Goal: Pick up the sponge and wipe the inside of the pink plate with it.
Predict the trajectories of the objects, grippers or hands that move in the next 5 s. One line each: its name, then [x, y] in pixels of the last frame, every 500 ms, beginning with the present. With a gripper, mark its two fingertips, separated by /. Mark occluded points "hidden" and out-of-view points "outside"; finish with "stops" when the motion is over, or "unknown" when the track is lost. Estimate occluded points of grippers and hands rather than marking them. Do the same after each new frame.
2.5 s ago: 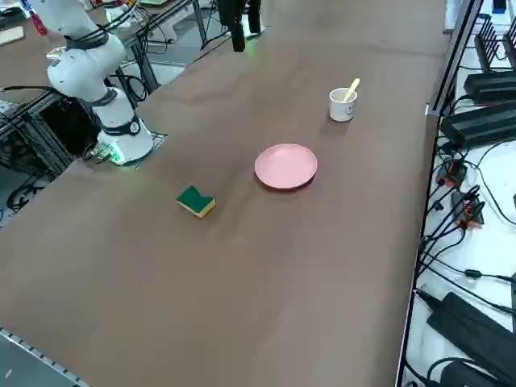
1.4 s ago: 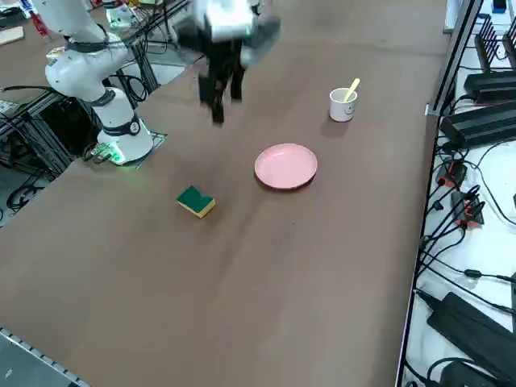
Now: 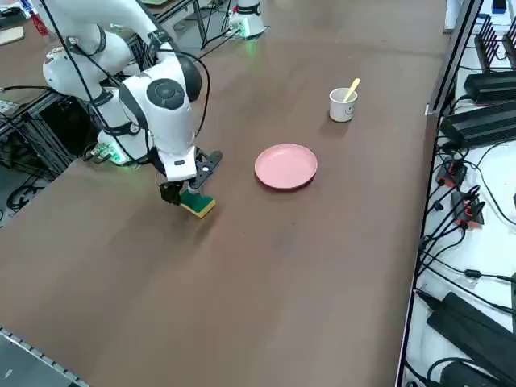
green and yellow sponge: [196, 202] [196, 202] [196, 202] [196, 202] [198, 200] [200, 198] [210, 192] [244, 171] [278, 150] [284, 160] [283, 166]
gripper: [176, 204]/[193, 182] [181, 210]/[199, 190] [190, 206]/[207, 188] [187, 207]/[203, 190] [187, 207]/[200, 193] [193, 202]/[195, 199] [206, 190]/[208, 188] [245, 154]/[247, 153] [275, 151]/[276, 150] [285, 163]/[287, 162] [283, 166]/[284, 165]

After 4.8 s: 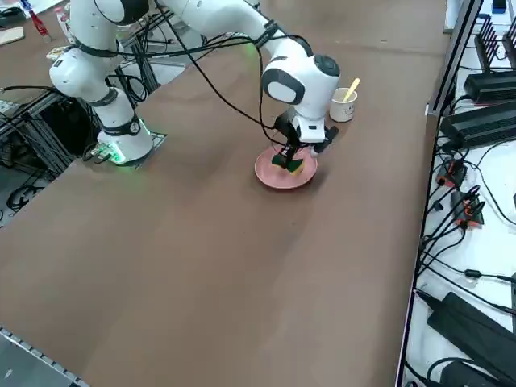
green and yellow sponge: [287, 164] [279, 167] [276, 171] [272, 175] [282, 173] [288, 170] [290, 164] [292, 159] [286, 159] [277, 162] [268, 164]
gripper: [285, 165]/[286, 164] [277, 167]/[278, 166] [269, 173]/[270, 172] [269, 179]/[271, 177] [277, 178]/[278, 177] [289, 170]/[290, 169] [293, 163]/[294, 162] [292, 158]/[293, 157] [283, 157]/[284, 156] [274, 160]/[275, 159] [265, 167]/[267, 166]

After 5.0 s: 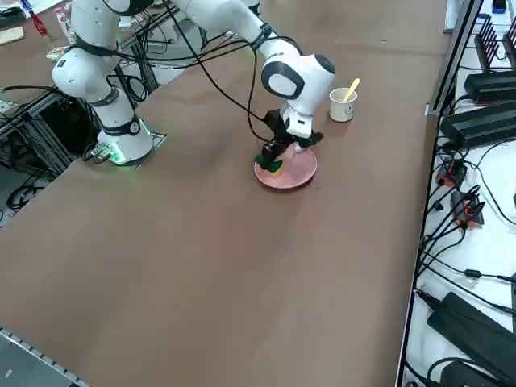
green and yellow sponge: [268, 164] [270, 169] [271, 174] [274, 176] [282, 169] [290, 162] [288, 159] [277, 159] [271, 163] [269, 171] [276, 172]
gripper: [265, 167]/[267, 166] [261, 175]/[263, 174] [264, 179]/[265, 178] [271, 182]/[272, 182] [289, 174]/[291, 173] [294, 165]/[295, 164] [285, 156]/[286, 156] [275, 158]/[276, 158] [263, 167]/[265, 166] [261, 174]/[263, 173] [270, 182]/[271, 181]

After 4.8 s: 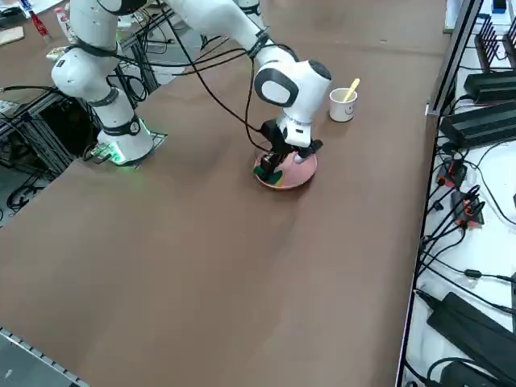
green and yellow sponge: [268, 175] [283, 169] [298, 164] [286, 154] [258, 178] [227, 197] [200, 208] [192, 212] [186, 215] stops
gripper: [264, 178]/[266, 178] [281, 180]/[282, 180] [295, 166]/[296, 165] [283, 156]/[285, 155] [256, 176]/[257, 175] [224, 198]/[225, 196] [193, 211]/[194, 209] [179, 220]/[186, 210] [179, 221]/[192, 198] [210, 177]/[224, 153] [227, 112]/[242, 90]

